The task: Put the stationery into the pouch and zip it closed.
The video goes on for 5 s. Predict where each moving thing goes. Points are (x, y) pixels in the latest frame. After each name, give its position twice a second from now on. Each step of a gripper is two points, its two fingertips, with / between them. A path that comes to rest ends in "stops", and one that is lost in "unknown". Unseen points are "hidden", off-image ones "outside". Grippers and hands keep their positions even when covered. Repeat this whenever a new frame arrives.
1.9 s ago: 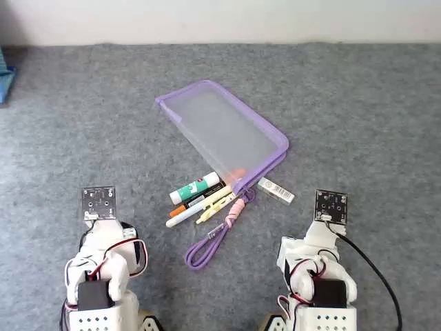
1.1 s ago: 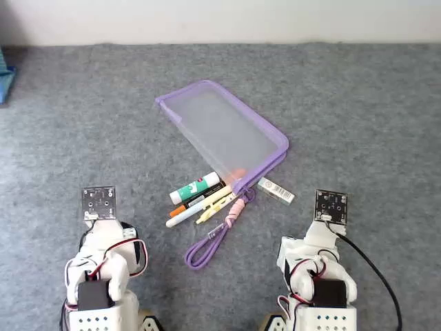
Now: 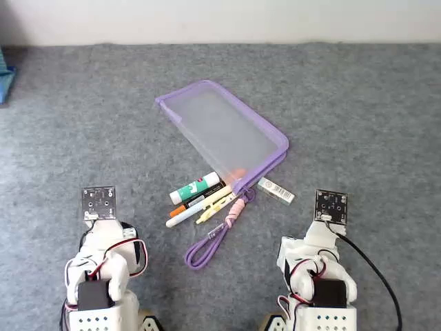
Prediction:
left gripper: (114, 238)/(121, 238) (114, 238)/(121, 238) (114, 238)/(121, 238) (114, 238)/(121, 238) (114, 238)/(121, 238) (114, 238)/(121, 238) (114, 238)/(121, 238) (114, 238)/(121, 238) (114, 238)/(121, 238) (114, 238)/(121, 238) (113, 231)/(128, 230)
right gripper: (300, 244)/(307, 245) (302, 243)/(309, 244) (305, 230)/(312, 230) (279, 216)/(287, 216) (243, 205)/(257, 205) (224, 205)/(246, 205) (224, 210)/(247, 210) (227, 212)/(243, 212) (230, 211)/(240, 211) (234, 202)/(243, 201) (231, 195)/(240, 192)

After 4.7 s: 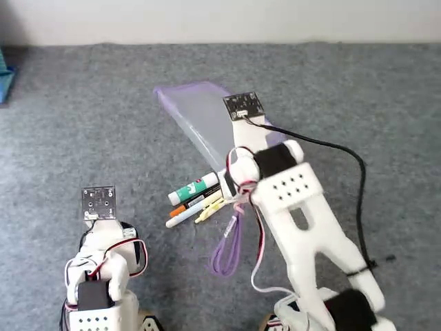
purple mesh zipper pouch: (218, 130) (215, 137) (212, 144) (209, 150) (209, 150) (209, 150) (208, 151) (206, 154) (201, 158) (195, 163) (195, 169)
left gripper: (114, 238)/(121, 238) (112, 226)/(133, 225) (109, 213)/(144, 213) (112, 202)/(158, 202) (138, 195)/(181, 201) (164, 188)/(205, 200) (164, 183)/(200, 193) (163, 184)/(189, 188) (157, 187)/(170, 189) (132, 188)/(138, 188) (133, 188)/(157, 195)
right gripper: (236, 197)/(245, 195) (227, 194)/(237, 190) (218, 191)/(228, 184) (211, 188)/(221, 180) (210, 188)/(221, 180) (210, 188)/(220, 179) (210, 191)/(220, 183) (208, 200)/(218, 192) (219, 200)/(229, 193) (252, 185)/(264, 179) (256, 184)/(268, 177)

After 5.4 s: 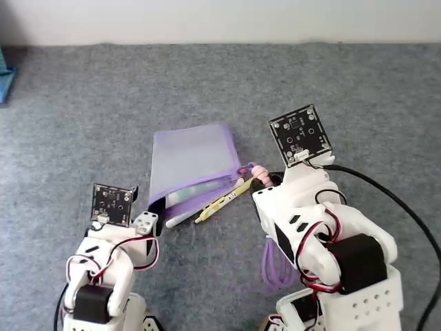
purple mesh zipper pouch: (194, 170) (169, 164) (157, 185) (154, 196) (134, 191) (124, 188) (123, 179) stops
eraser with barcode sleeve: hidden (276, 191) (276, 191) (276, 191) hidden hidden (276, 191) hidden (275, 191) (273, 192) (257, 191)
left gripper: (137, 187)/(165, 197) (118, 182)/(131, 191) (108, 192)/(114, 194) (103, 202)/(110, 206) (83, 205)/(91, 209) (68, 200)/(75, 203) (80, 191)/(87, 193) stops
right gripper: (257, 183)/(269, 177) (260, 190)/(285, 181) (271, 203)/(296, 196) (277, 196)/(300, 193) (271, 188)/(294, 183) (268, 190)/(291, 184) (274, 191)/(296, 185) (265, 193)/(287, 183) (260, 192)/(279, 180) (260, 192)/(272, 181) (244, 189)/(257, 177)

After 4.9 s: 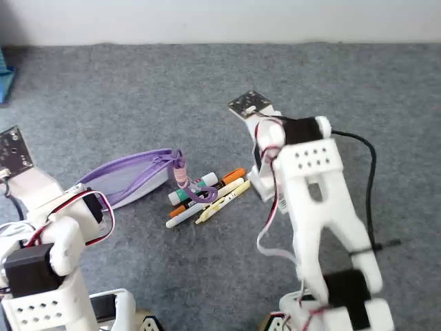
eraser with barcode sleeve: (272, 194) (195, 175) (118, 151) (124, 160) (133, 173) (146, 187) (128, 190) stops
yellow pen: (230, 197) (230, 197) (230, 197) (230, 197) (230, 197) (230, 197) (230, 197) (230, 197) (230, 197) (230, 197) (240, 197)
right gripper: (259, 190)/(271, 179) (184, 181)/(200, 168) (107, 157)/(125, 141) (113, 169)/(133, 153) (121, 179)/(143, 163) (129, 184)/(144, 173) (169, 162)/(178, 158) (223, 169)/(240, 168) (243, 172)/(262, 174) (247, 173)/(264, 178) (250, 166)/(263, 169)

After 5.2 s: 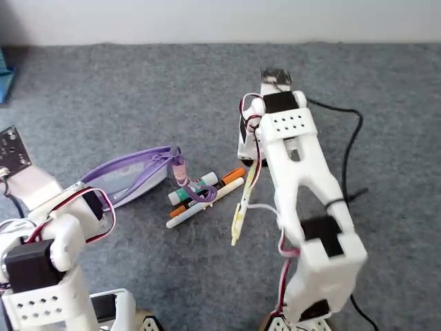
yellow pen: (245, 198) (176, 157) (107, 116) (115, 135) (122, 154) (127, 170) stops
orange and black marker: (208, 192) hidden hidden hidden hidden (208, 192) (208, 192) (209, 193) (215, 191) (226, 182) (222, 171)
cream and pale blue pen: (205, 203) (205, 203) (205, 203) (205, 203) (205, 203) (205, 203) (205, 203) (205, 204) (212, 208) (229, 218) (240, 223)
right gripper: (251, 163)/(262, 164) (170, 136)/(182, 126) (90, 108)/(102, 88) (139, 109)/(153, 95) (188, 109)/(204, 102) (227, 121)/(245, 120) (228, 169)/(247, 173) (225, 169)/(242, 178) (233, 165)/(245, 174) (236, 147)/(248, 152) (220, 127)/(233, 127)

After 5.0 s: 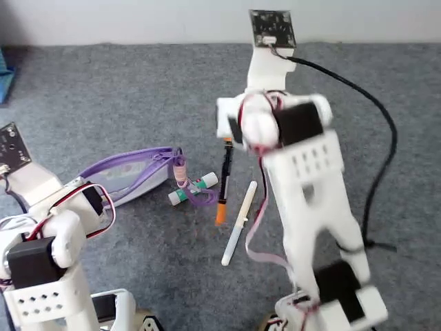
orange and black marker: (225, 172) (180, 162) (135, 152) (123, 168) (121, 186) stops
cream and pale blue pen: (240, 223) (240, 223) (240, 223) (240, 223) (240, 223) (240, 223) (240, 224) (237, 215) (231, 198) (166, 137) (114, 132)
right gripper: (224, 127)/(236, 127) (171, 134)/(183, 126) (119, 142)/(130, 126) (131, 144)/(147, 127) (207, 150)/(230, 145) (246, 177)/(264, 179) (246, 188)/(260, 190) (241, 181)/(252, 182) (231, 160)/(241, 160) (153, 121)/(169, 110) (95, 126)/(110, 111)

